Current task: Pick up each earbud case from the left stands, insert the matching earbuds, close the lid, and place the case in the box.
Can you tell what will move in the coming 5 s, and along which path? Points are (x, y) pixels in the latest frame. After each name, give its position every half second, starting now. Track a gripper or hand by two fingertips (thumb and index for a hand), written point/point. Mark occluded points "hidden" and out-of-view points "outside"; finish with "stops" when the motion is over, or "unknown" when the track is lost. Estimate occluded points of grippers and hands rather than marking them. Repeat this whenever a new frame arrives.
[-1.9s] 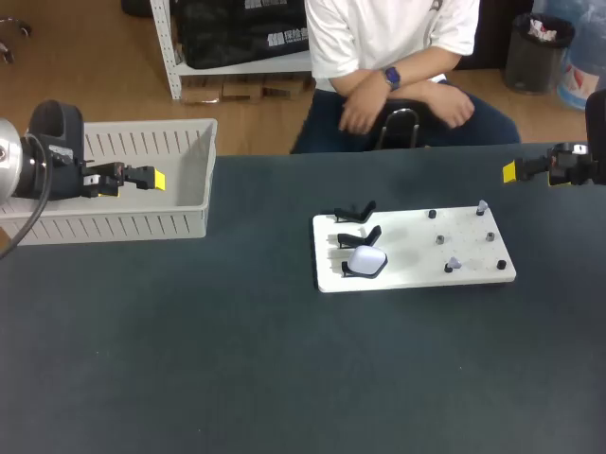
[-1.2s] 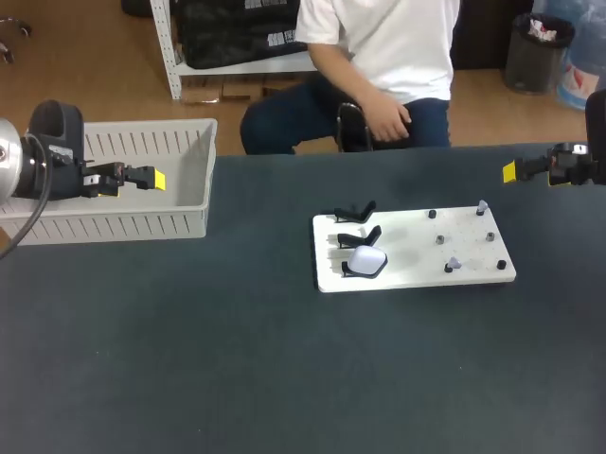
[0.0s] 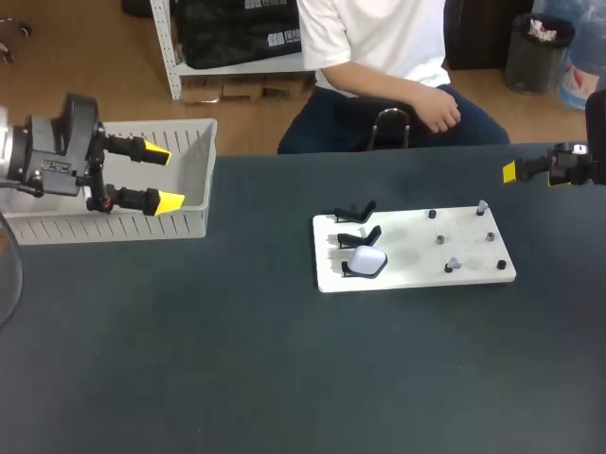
hand on the left: outside outside (430, 5)/(434, 14) (419, 12)/(422, 26) (397, 12)/(400, 28) (394, 16)/(396, 31) (407, 6)/(411, 16) (389, 19)/(389, 30) (348, 48)/(343, 63) (326, 93)/(320, 106) (327, 101)/(327, 116)
robot's left gripper: (170, 158)/(180, 200) (185, 164)/(173, 214) (229, 190)/(227, 233) (266, 210)/(272, 251) (269, 210)/(275, 251) (302, 220)/(306, 261) (331, 232)/(335, 272) (342, 240)/(350, 275) (351, 246)/(357, 272) (357, 253)/(362, 274) (360, 255)/(365, 274)

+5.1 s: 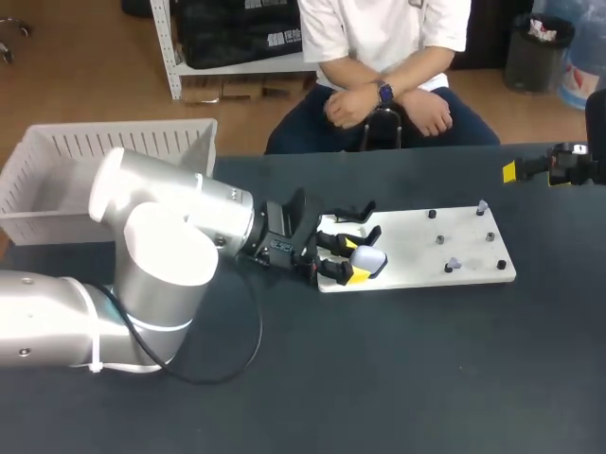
lavender earbud case: (366, 260) (366, 260) (367, 260) (364, 249) (361, 239) (369, 214) (388, 192) (409, 178) (415, 181) (410, 177) (399, 166)
hand on the left: (328, 101)/(329, 117) (372, 9)/(367, 31) (363, 15)/(356, 26) (332, 55)/(324, 69) (302, 95)/(291, 112) (328, 115)/(320, 136) (368, 129)/(371, 149) (345, 125)/(344, 143) (289, 111)/(286, 128) (332, 123)/(331, 141) (372, 133)/(376, 151)
hand on the right: (449, 109)/(451, 127) (454, 107)/(454, 124) (452, 107)/(453, 125) (434, 115)/(432, 133) (416, 123)/(412, 140) (442, 116)/(440, 131) (475, 104)/(472, 117) (456, 109)/(455, 124) (407, 125)/(402, 140) (446, 114)/(444, 130) (476, 103)/(474, 117)
robot's left gripper: (362, 256)/(366, 274) (364, 258)/(368, 274) (365, 261)/(367, 271) (363, 254)/(366, 264) (360, 241)/(361, 253) (369, 213)/(371, 225) (386, 194)/(388, 206) (409, 179)/(411, 191) (414, 183)/(416, 195) (409, 184)/(412, 195) (401, 172)/(403, 183)
robot's right gripper: (508, 177)/(551, 181) (508, 177)/(551, 181) (508, 177)/(551, 181) (508, 177)/(551, 181) (508, 177)/(551, 181) (485, 183)/(527, 183) (449, 192)/(492, 188) (436, 197)/(478, 192) (432, 191)/(473, 186) (439, 183)/(480, 175) (483, 189)/(527, 176)

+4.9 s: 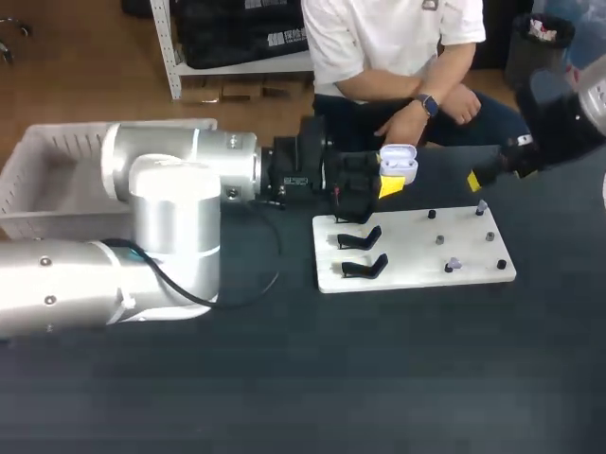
hand on the left: (376, 133)/(382, 151) (355, 131)/(354, 150) (324, 124)/(328, 146) (329, 126)/(331, 148) (332, 127)/(331, 149) (334, 129)/(334, 149) (335, 130)/(336, 150) (332, 92)/(335, 106) outside outside (394, 17)/(397, 30)
hand on the right: (479, 102)/(476, 115) (464, 109)/(463, 123) (437, 116)/(437, 132) (441, 115)/(441, 131) (444, 114)/(444, 130) (445, 113)/(445, 130) (445, 113)/(445, 130) (446, 112)/(447, 127) (452, 106)/(454, 120) stops
robot's right gripper: (476, 186)/(519, 175) (490, 194)/(536, 179) (482, 204)/(528, 188) (481, 209)/(525, 189) (472, 211)/(515, 193) (477, 213)/(500, 202) (478, 213)/(500, 203) (478, 214)/(497, 206) (478, 213)/(493, 206) stops

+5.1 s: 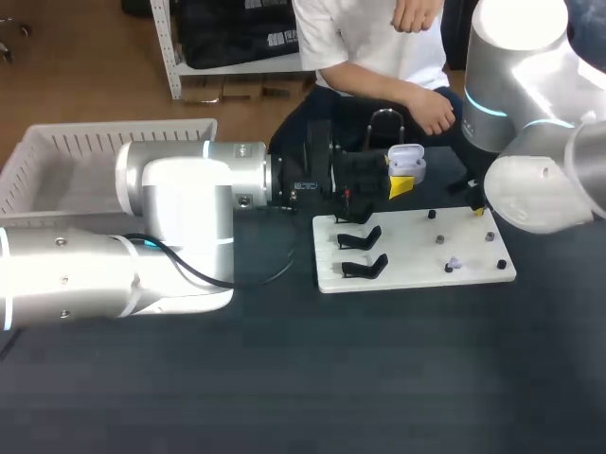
lavender earbud: hidden hidden (490, 172) (488, 150) (486, 141) (478, 137) (454, 132) (449, 135) (434, 141) (413, 149) (409, 155)
hand on the left: (394, 17)/(397, 30) (393, 8)/(393, 26) (329, 38)/(325, 69) (315, 95)/(312, 120) (325, 105)/(321, 127) (378, 20)/(384, 40) outside outside outside outside outside
hand on the right: (452, 107)/(454, 123) (449, 110)/(447, 128) (446, 109)/(448, 127) (443, 105)/(449, 126) (446, 109)/(448, 128) (447, 111)/(449, 130) (439, 114)/(441, 134) (437, 115)/(437, 136) (408, 110)/(410, 133) (362, 104)/(368, 130) (359, 113)/(358, 141)
robot's right gripper: (482, 212)/(491, 208) (484, 199)/(492, 195) (487, 176)/(496, 173) (486, 154)/(496, 151) (484, 145)/(496, 142) (476, 142)/(489, 140) (450, 136)/(462, 138) (444, 139)/(456, 142) (432, 133)/(443, 138) (412, 150)/(423, 155) (409, 154)/(419, 159)

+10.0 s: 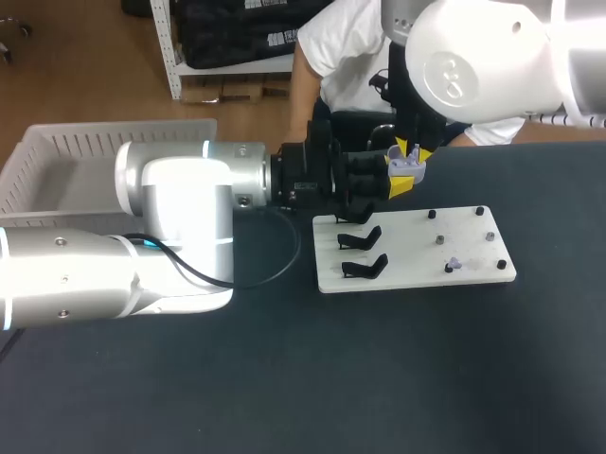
hand on the left: outside outside outside (390, 131)/(392, 146) (341, 107)/(336, 128) (354, 80)/(352, 100) outside outside outside outside outside
hand on the right: outside outside outside (336, 128)/(329, 148) (410, 114)/(415, 132) (416, 108)/(409, 128) (422, 106)/(427, 132) stops
robot's right gripper: (414, 156)/(424, 160) (413, 160)/(423, 164) (413, 162)/(423, 166) (395, 152)/(426, 164) (377, 156)/(441, 176) (406, 194)/(473, 213) (419, 210)/(487, 228) (421, 214)/(488, 235) (443, 242)/(506, 265) (445, 261)/(496, 281) (451, 269)/(475, 278)

